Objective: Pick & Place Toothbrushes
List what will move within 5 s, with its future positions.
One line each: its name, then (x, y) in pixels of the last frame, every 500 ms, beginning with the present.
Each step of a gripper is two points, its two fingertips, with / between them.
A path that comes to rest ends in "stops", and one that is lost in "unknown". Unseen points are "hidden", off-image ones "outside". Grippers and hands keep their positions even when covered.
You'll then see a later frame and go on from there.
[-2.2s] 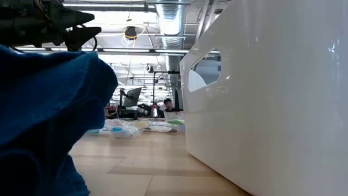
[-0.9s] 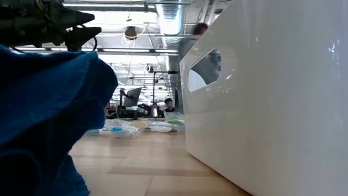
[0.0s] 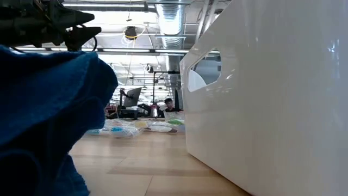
robot's left gripper: (102, 30)/(96, 19) (102, 28)/(95, 17) outside outside outside outside outside outside outside outside outside
robot's right gripper: (268, 62)/(268, 62) (268, 62)/(268, 62) (268, 62)/(268, 62) (268, 62)/(268, 62) (268, 62)/(268, 62) (270, 65)/(270, 65) (270, 62)/(270, 62) (267, 44)/(267, 44) (272, 18)/(272, 18) (273, 16)/(273, 16) (276, 6)/(276, 6)

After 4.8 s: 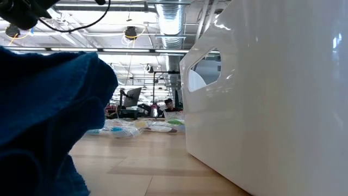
robot's left gripper: outside outside outside outside outside (154, 1)/outside (167, 29)/(167, 21) (169, 23)/(169, 16) (168, 18)/(168, 11) stops
robot's right gripper: (274, 14)/(274, 14) (273, 5)/(273, 5) (255, 2)/(255, 2) (236, 7)/(236, 7) (228, 36)/(228, 36) (223, 64)/(223, 64) (220, 79)/(220, 79) (220, 99)/(220, 99) (212, 106)/(212, 106) (217, 120)/(216, 118) (216, 119)/(215, 117)

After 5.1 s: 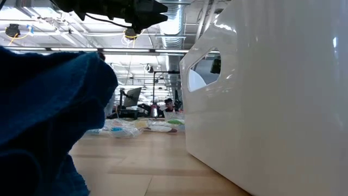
robot's left gripper: (168, 17)/(168, 9) (168, 15)/(168, 6) (169, 13)/(168, 5) (169, 13)/(168, 4) (169, 12)/(168, 3) stops
robot's right gripper: (216, 119)/(215, 117) (212, 117)/(212, 116) (211, 115)/(213, 116) (211, 116)/(214, 116) (210, 114)/(212, 115) (209, 131)/(210, 130) (212, 135)/(212, 135) (214, 135)/(214, 135) (217, 123)/(217, 123) (222, 95)/(222, 94) (229, 71)/(229, 71)

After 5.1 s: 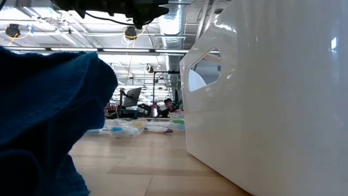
robot's left gripper: (169, 9)/(168, 0) (170, 1)/outside outside outside outside outside outside outside outside outside (169, 7)/outside
robot's right gripper: (234, 71)/(234, 72) (280, 69)/(280, 69) outside outside outside outside outside outside outside (328, 22)/(316, 30) (227, 5)/(228, 9)

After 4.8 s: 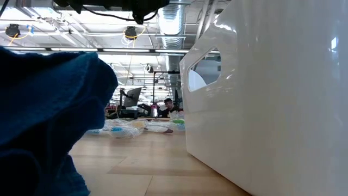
robot's left gripper: (169, 2)/outside (166, 22)/(164, 13) (181, 78)/(181, 72) (180, 108)/(180, 107) (186, 116)/(186, 116) (186, 115)/(186, 116) (186, 115)/(187, 115) (186, 116)/(186, 116) (182, 120)/(182, 121) (185, 130)/(186, 132) (185, 125)/(186, 126)
robot's right gripper: (248, 14)/(247, 18) outside outside outside outside outside outside outside outside outside outside

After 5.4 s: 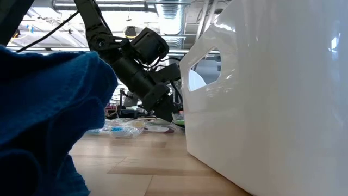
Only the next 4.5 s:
wrapped green toothbrush: (167, 125) (166, 122) (167, 114) (182, 96) (199, 67) (197, 61) (196, 57) (206, 42) (178, 16) hidden
robot's left gripper: (185, 125)/(186, 126) (186, 124)/(186, 124) (188, 114)/(189, 114) (206, 90)/(206, 89) (203, 67)/(204, 67) (202, 52)/(203, 52) (204, 51)/(204, 50) (216, 36)/(217, 36) (194, 0)/outside outside

